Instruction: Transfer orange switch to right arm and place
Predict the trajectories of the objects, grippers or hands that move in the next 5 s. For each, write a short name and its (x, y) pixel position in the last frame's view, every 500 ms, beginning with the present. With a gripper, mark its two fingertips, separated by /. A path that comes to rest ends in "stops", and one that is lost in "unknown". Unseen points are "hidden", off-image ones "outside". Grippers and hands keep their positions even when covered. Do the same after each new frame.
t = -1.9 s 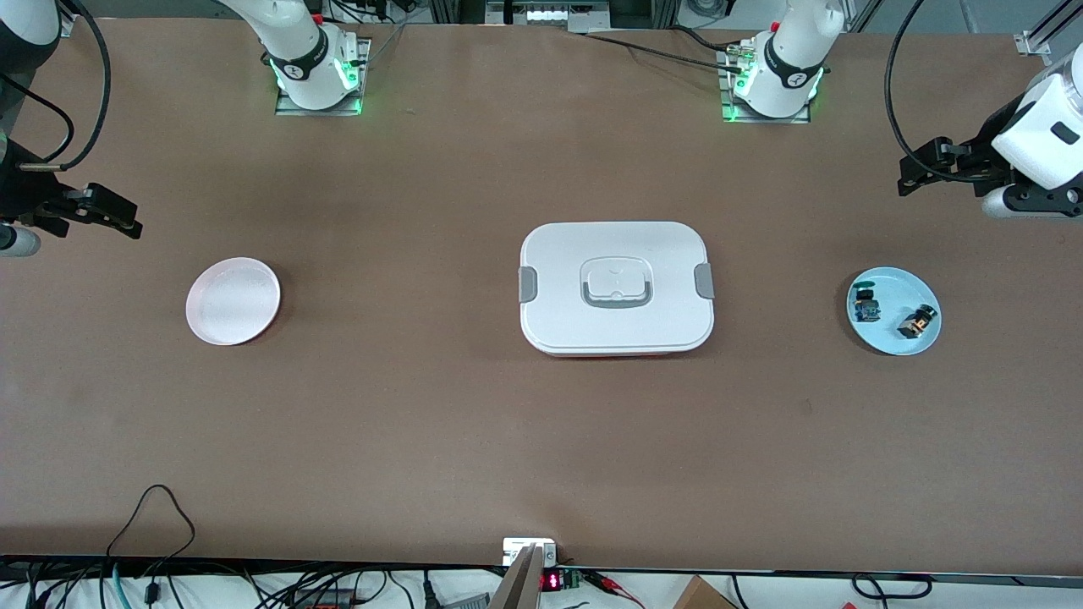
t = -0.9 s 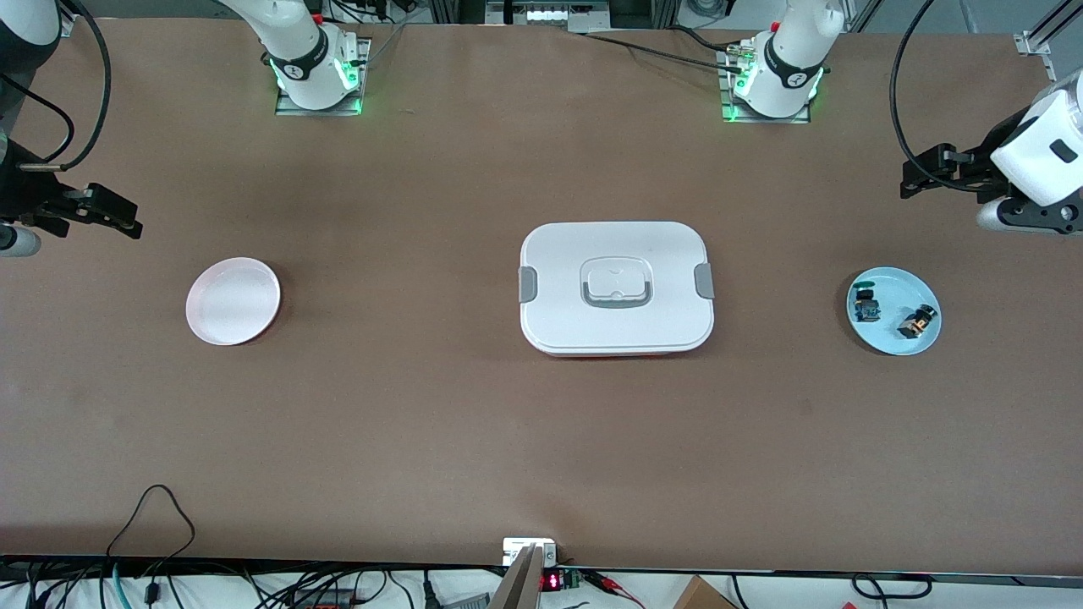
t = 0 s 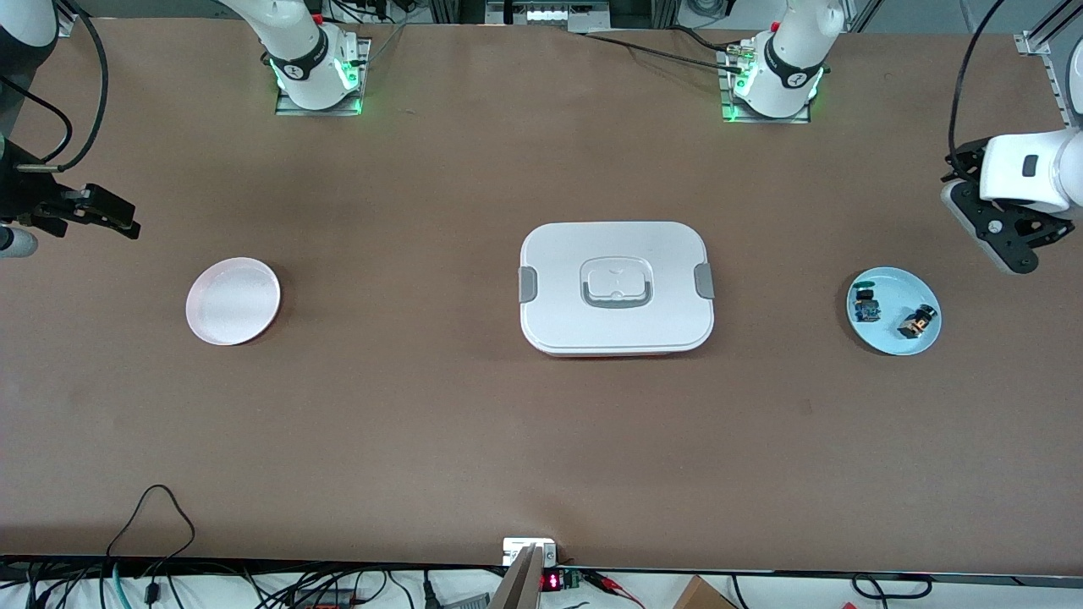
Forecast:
robot's left gripper: (949, 178)/(991, 227) (964, 226)/(961, 283) (951, 272)/(927, 316) (949, 308)/(921, 340) (939, 321)/(911, 351) (948, 316)/(922, 346) (941, 313)/(916, 343) (935, 314)/(910, 343) (930, 314)/(906, 342) (926, 316)/(907, 338) (921, 313)/(904, 337)
robot's right gripper: (62, 231)/(129, 233) (62, 231)/(129, 233) (61, 230)/(128, 233) (61, 231)/(128, 234) (61, 232)/(128, 235) (66, 237)/(132, 239) (58, 240)/(126, 242) (61, 240)/(129, 242) (71, 245)/(137, 247) stops

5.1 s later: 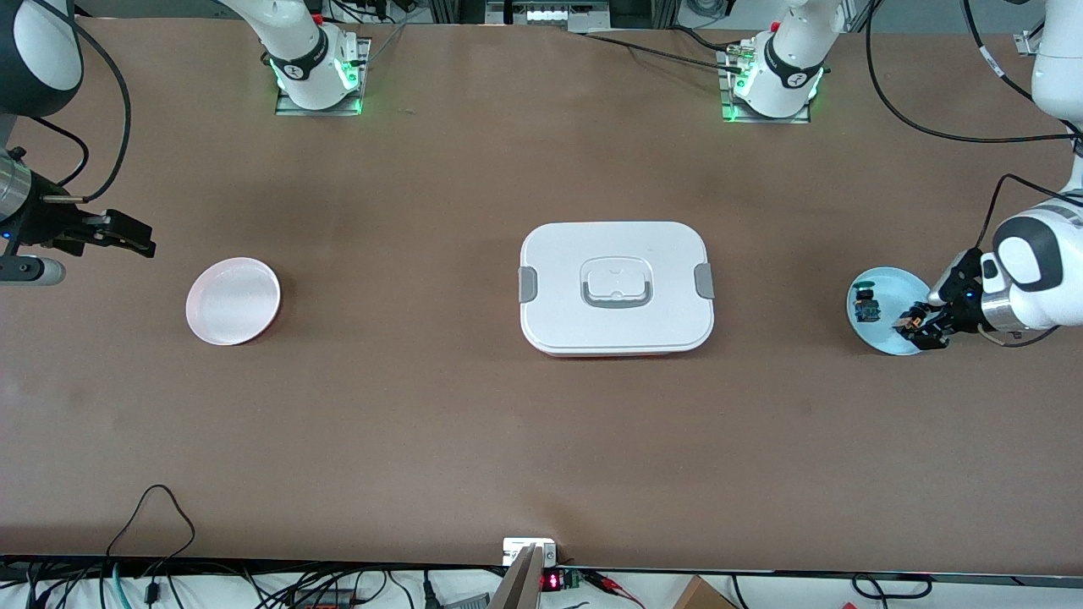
orange and black switch: (910, 320) (883, 311) (815, 295) (699, 266) (537, 239) (429, 215) (398, 200) stops
robot's left gripper: (920, 312)/(903, 336) (917, 302)/(901, 330) (816, 278)/(805, 314) (698, 241)/(683, 283) (537, 223)/(523, 270) (415, 180)/(410, 232) (391, 177)/(392, 231) stops
robot's right gripper: (79, 249)/(145, 251) (107, 241)/(167, 242) (159, 232)/(206, 228) (237, 208)/(262, 193) (307, 215)/(304, 200) (333, 214)/(333, 201) (354, 208)/(353, 206) (369, 199)/(367, 204) (378, 200)/(374, 205) (390, 205)/(388, 212) (402, 209)/(401, 213)

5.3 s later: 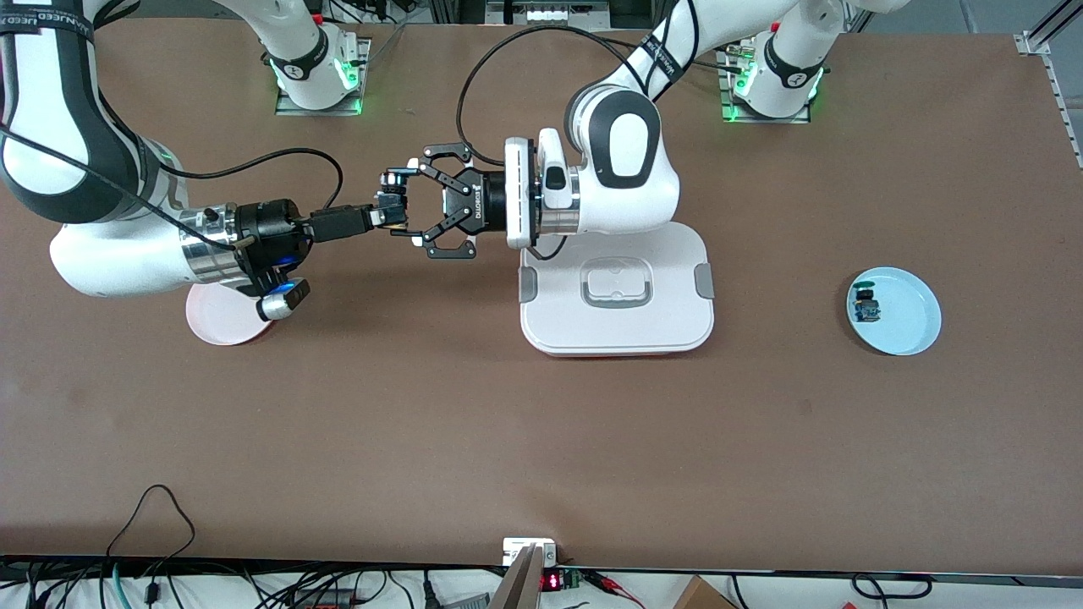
orange and black switch: (393, 201) (392, 202) (383, 206) (374, 210) (354, 217) (303, 231) (260, 245) (245, 257) (229, 269) (223, 279) (231, 288)
robot's left gripper: (386, 176)/(388, 231) (386, 176)/(388, 231) (404, 183)/(410, 256) (535, 258)/(541, 337) (708, 306)/(711, 376) (837, 334)/(851, 398) (921, 332)/(937, 394) (1011, 303)/(1046, 367) (1052, 244)/outside (970, 189)/(1053, 208) (952, 170)/(1032, 171)
robot's right gripper: (403, 208)/(402, 210) (403, 208)/(402, 210) (403, 214)/(402, 216) (401, 212)/(400, 214) (365, 224)/(367, 221) (307, 237)/(316, 228) (257, 261)/(269, 249) (228, 282)/(238, 268) (211, 291)/(218, 276) (211, 300)/(218, 285) (220, 306)/(226, 291)

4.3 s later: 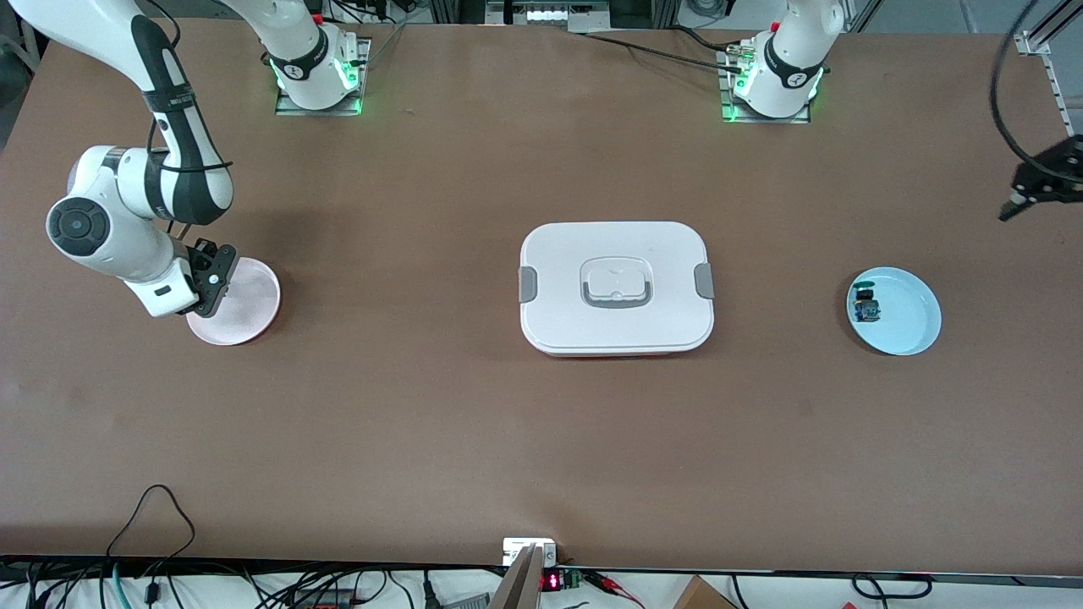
orange and black switch: (220, 276) (228, 284) (236, 293) stops
robot's left gripper: (1002, 214)/outside (960, 174)/(1042, 177) (919, 199)/(992, 198) (907, 223)/(975, 221) (914, 216)/(984, 214) (911, 214)/(982, 213) (925, 216)/(995, 212) (936, 214)/(1005, 209) (906, 208)/(976, 207) (909, 206)/(979, 205) (912, 201)/(983, 200)
robot's right gripper: (207, 296)/(214, 281) (217, 304)/(223, 289) (227, 307)/(233, 292) (236, 305)/(242, 291) (219, 318)/(233, 285) (191, 306)/(223, 266) (158, 291)/(202, 252) (165, 257)/(220, 238) (124, 243)/(187, 232) (42, 223)/(109, 232) (41, 220)/(109, 228)

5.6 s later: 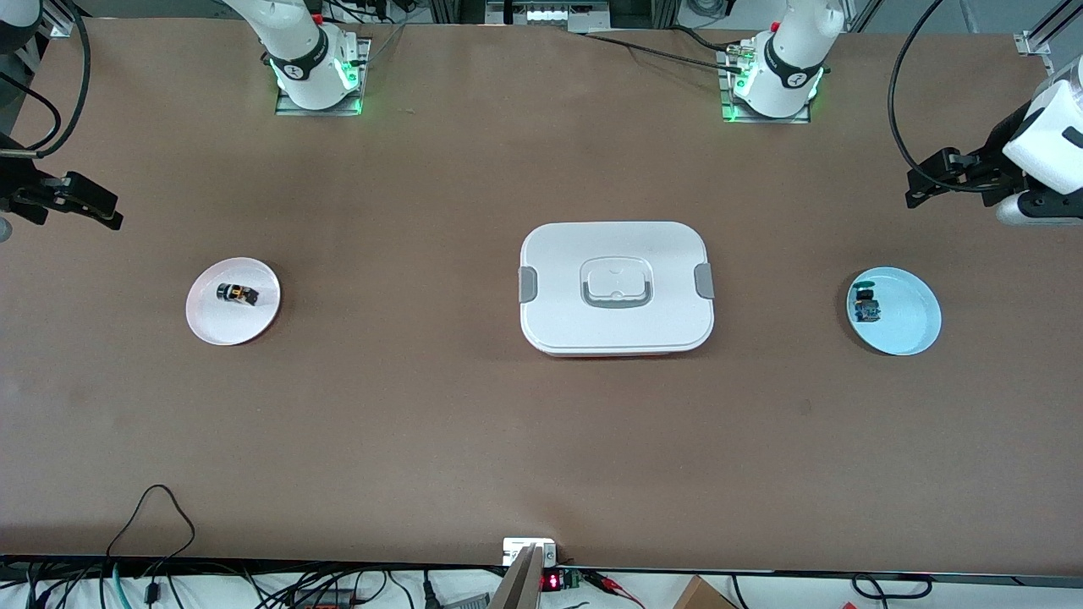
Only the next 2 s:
robot's right gripper: (42, 218)/(111, 223) (46, 213)/(115, 217) (62, 223)/(130, 226) (65, 225)/(133, 228) (63, 214)/(131, 217)

